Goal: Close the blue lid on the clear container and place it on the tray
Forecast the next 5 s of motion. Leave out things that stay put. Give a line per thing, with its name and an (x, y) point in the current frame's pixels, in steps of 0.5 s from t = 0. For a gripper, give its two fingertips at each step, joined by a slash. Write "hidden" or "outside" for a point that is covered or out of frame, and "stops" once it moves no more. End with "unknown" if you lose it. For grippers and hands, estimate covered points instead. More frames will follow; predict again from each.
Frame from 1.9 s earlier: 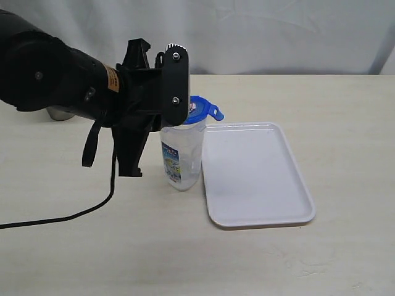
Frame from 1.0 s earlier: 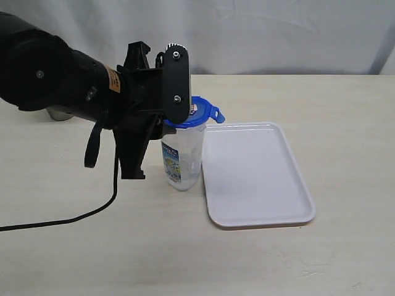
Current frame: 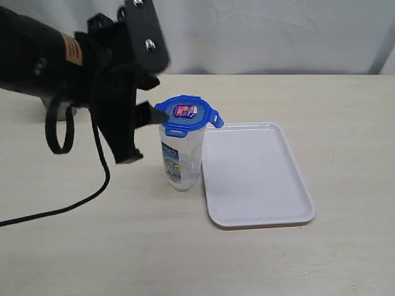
robot's left gripper: (156, 85)/(167, 125) (112, 54)/(114, 55) (95, 39)/(97, 40) (122, 132)/(123, 134) (149, 127)/(150, 128) (147, 122)/(148, 123) (147, 123)/(148, 124) (148, 126)/(149, 127) (149, 131)/(150, 132) (149, 122)/(150, 123) (148, 122)/(149, 124)
robot's right gripper: outside outside outside outside (293, 58)/(295, 58) (247, 94)/(249, 94) (224, 94)/(227, 93) (216, 105)/(218, 104) (218, 103)/(220, 102) (210, 112)/(212, 111) (211, 110)/(213, 109)

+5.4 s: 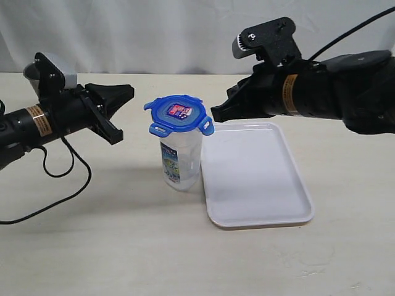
robot's left gripper: (133, 89)/(134, 90) (154, 93)/(155, 95) (145, 95)/(147, 97) (117, 86)/(118, 87) (118, 83)/(119, 84) (133, 90)/(134, 91) (138, 97)/(139, 98) (149, 104)/(150, 106) stops
robot's right gripper: (230, 95)/(233, 93) (237, 113)/(240, 112) (232, 110)/(235, 109) (212, 121)/(214, 120) (226, 106)/(229, 105) (211, 91)/(213, 90) (211, 107)/(213, 106) (211, 107)/(213, 106) (197, 86)/(199, 85) (164, 98)/(166, 97) (163, 103)/(166, 101)

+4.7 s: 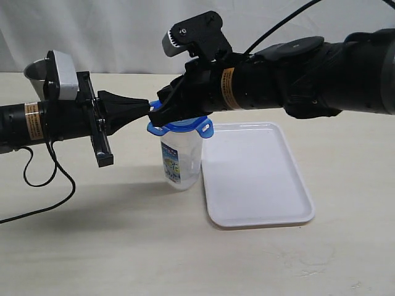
robot's left gripper: (149, 105)/(150, 107) (149, 104)/(150, 106) (146, 102)/(147, 103) (143, 98)/(144, 100) (142, 98)/(143, 100) (141, 97)/(142, 98) (140, 101)/(141, 102) (137, 105)/(138, 107) (118, 126)/(134, 151) (154, 154)/(164, 184) (161, 135)/(180, 167)
robot's right gripper: (160, 95)/(162, 93) (166, 110)/(168, 108) (171, 105)/(173, 104) (168, 62)/(170, 60) (197, 109)/(199, 108) (197, 122)/(199, 121) (178, 104)/(180, 103) (176, 107)/(178, 106) stops

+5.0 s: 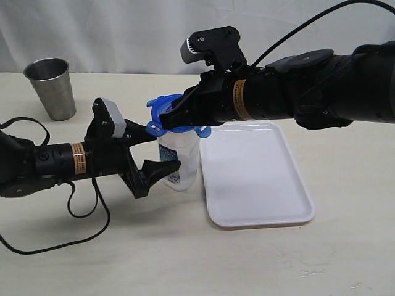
blue lid: (177, 114) (178, 112) (178, 112) (179, 112) (181, 115) (176, 114) (169, 111) (170, 113) (170, 115) (170, 113) (169, 111)
clear plastic container: (179, 151) (180, 149) (180, 148) (181, 148) (182, 148) (178, 147) (172, 145) stops
robot's left gripper: (160, 133)/(180, 164) (166, 128)/(187, 159) (176, 129)/(195, 161) (187, 127)/(203, 159) (189, 131)/(203, 163) (183, 130)/(197, 161) (180, 131)/(193, 161) (180, 131)/(193, 161) (180, 131)/(193, 161) (179, 130)/(193, 160) (178, 129)/(193, 157)
robot's right gripper: (174, 109)/(176, 108) (173, 108)/(175, 108) (173, 109)/(175, 108) (173, 109)/(175, 108) (164, 108)/(170, 105) (224, 25)/(245, 15) (207, 67)/(222, 59) (152, 113)/(166, 92) (147, 129)/(161, 109) (149, 137)/(162, 115) (158, 143)/(163, 120)

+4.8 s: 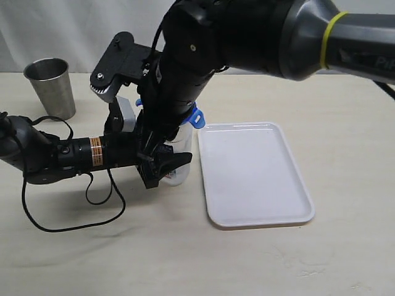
robot's right gripper: (154, 139)/(164, 114) (159, 144)/(162, 123) (161, 140)/(162, 121) (157, 139)/(159, 118) (149, 130)/(161, 103) (164, 95)/(189, 89) (170, 109)/(194, 113) (176, 122)/(199, 125) (172, 118)/(195, 122) (196, 108)/(218, 113) (177, 98)/(198, 106)

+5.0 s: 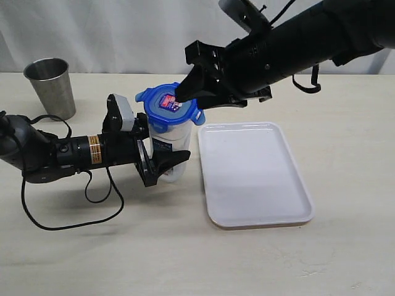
blue lid: (170, 105) (170, 105) (170, 105) (165, 103) (158, 100) (156, 102) (154, 105) (160, 115) (168, 131) (169, 140) (169, 140)
clear plastic container: (170, 141) (170, 141) (170, 141) (167, 138) (163, 134) (162, 135) (162, 135) (165, 138) (168, 140) stops
robot's left gripper: (175, 125)/(191, 154) (175, 125)/(191, 154) (175, 125)/(191, 154) (174, 124)/(190, 152) (169, 121)/(187, 147) (167, 119)/(185, 145) (166, 119)/(184, 145) (176, 124)/(190, 156) (180, 122)/(189, 162) stops
robot's right gripper: (177, 98)/(198, 106) (183, 100)/(204, 108) (180, 105)/(200, 114) (179, 114)/(193, 121) (170, 115)/(184, 125) (166, 114)/(175, 121) (162, 118)/(170, 125) (176, 126)/(195, 126) (192, 98)/(210, 81) (185, 136)/(201, 114) (182, 139)/(199, 119)

